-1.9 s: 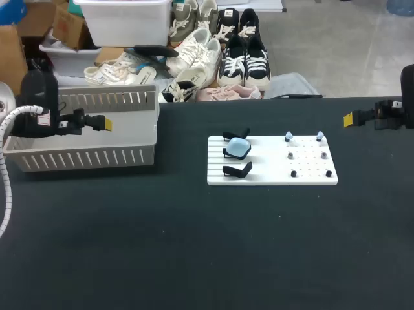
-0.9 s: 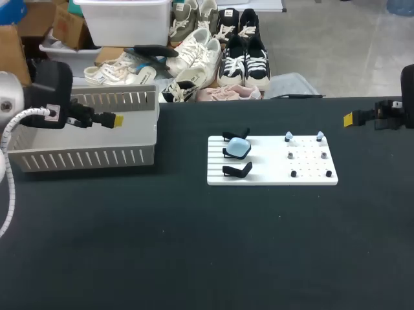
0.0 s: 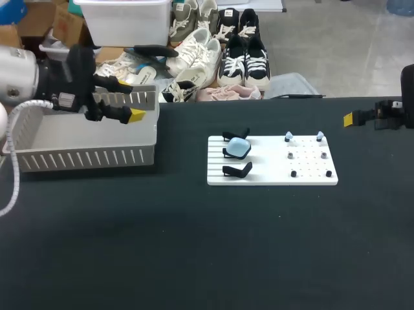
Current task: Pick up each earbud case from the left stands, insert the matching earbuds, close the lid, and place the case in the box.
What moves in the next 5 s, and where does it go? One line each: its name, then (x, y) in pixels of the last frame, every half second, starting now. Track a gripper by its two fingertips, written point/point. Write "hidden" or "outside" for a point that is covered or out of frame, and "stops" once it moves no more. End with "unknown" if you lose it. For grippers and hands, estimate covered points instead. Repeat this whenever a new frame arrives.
robot's left gripper: (130, 90)/(142, 115) (158, 99)/(165, 126) (195, 114)/(197, 144) (216, 127)/(217, 153) (222, 133)/(225, 159) (230, 133)/(232, 159) (233, 134)/(234, 159) (236, 139)/(236, 160) (235, 142)/(236, 159) stops

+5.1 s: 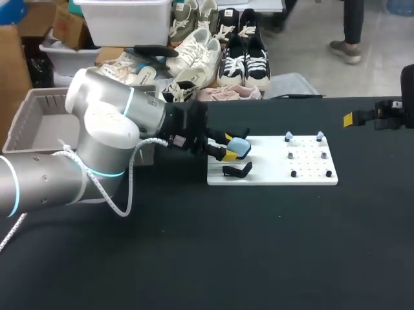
light blue earbud case: (238, 147) (238, 147) (238, 147) (239, 144) (236, 134) (247, 122) (258, 110) (267, 107) (268, 114) (267, 114) (263, 111)
robot's left gripper: (234, 145)/(235, 156) (235, 145)/(236, 155) (235, 147)/(236, 154) (236, 144)/(236, 151) (234, 135)/(234, 142) (240, 119)/(241, 127) (251, 108)/(252, 116) (263, 106)/(264, 114) (264, 114)/(264, 121) (267, 117)/(267, 125) (264, 110)/(263, 118)
robot's right gripper: (346, 122)/(375, 125) (346, 122)/(375, 125) (346, 122)/(375, 125) (346, 122)/(375, 125) (346, 122)/(375, 125) (346, 122)/(375, 125) (306, 128)/(333, 126) (281, 127)/(307, 123) (278, 122)/(302, 119) (278, 118)/(301, 115) (289, 112)/(314, 109)

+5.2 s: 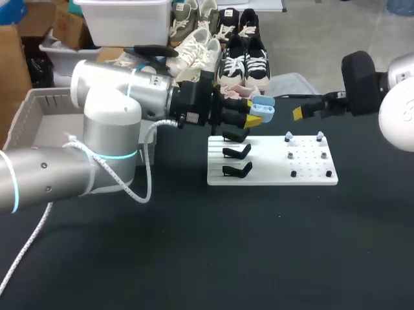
light blue earbud case: (262, 110) (259, 113) (258, 117) stops
robot's left gripper: (260, 111)/(260, 119) (257, 114)/(258, 122) (256, 120)/(258, 128) stops
robot's right gripper: (296, 115)/(321, 113) (302, 119)/(328, 117) (304, 120)/(330, 118) (304, 120)/(330, 117) (310, 126)/(336, 124) (325, 131)/(350, 120) (322, 143)/(347, 128) (315, 148)/(341, 131) (320, 141)/(338, 129) (318, 138)/(332, 130) (318, 140)/(331, 132)

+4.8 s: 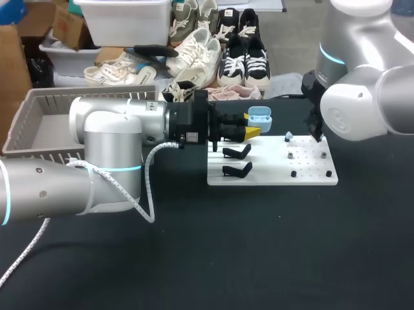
light blue earbud: (320, 136) (320, 136) (320, 136) (320, 136) hidden hidden hidden hidden hidden (332, 125) (326, 122)
robot's right gripper: (317, 138)/(331, 130) (317, 140)/(330, 133) (318, 138)/(329, 132) (319, 138)/(329, 133) (319, 139)/(326, 135) (321, 139)/(325, 136) (323, 133)/(328, 130) (326, 132)/(331, 130) (327, 133)/(332, 131) (331, 130)/(336, 129) (325, 123)/(331, 124)

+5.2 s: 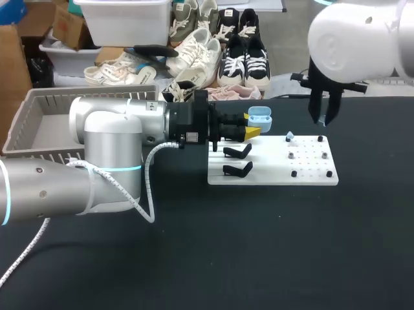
light blue earbud: (322, 120) (297, 112) (275, 108) (264, 111) (265, 112) (266, 113) (265, 113) (265, 113) (265, 114) (264, 116) (264, 117)
robot's right gripper: (320, 122)/(327, 123) (298, 114)/(305, 115) (269, 108)/(275, 110) (261, 113)/(267, 115) (261, 113)/(267, 115) (263, 113)/(269, 115) (263, 114)/(269, 116) (263, 114)/(269, 116) (263, 115)/(269, 117) (262, 117)/(268, 119) (260, 116)/(269, 120)

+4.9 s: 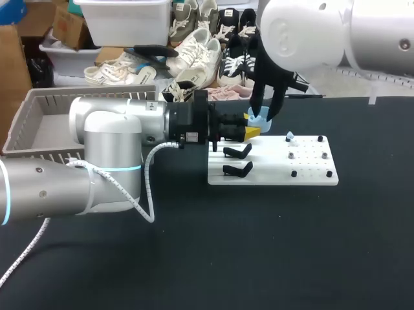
robot's right gripper: (260, 116)/(268, 119) (261, 115)/(272, 119) (286, 116)/(298, 119) (306, 122)/(320, 126) (312, 126)/(325, 130) (298, 123)/(312, 128) (293, 126)/(306, 131) (289, 130)/(302, 136) (284, 133)/(296, 138) stops

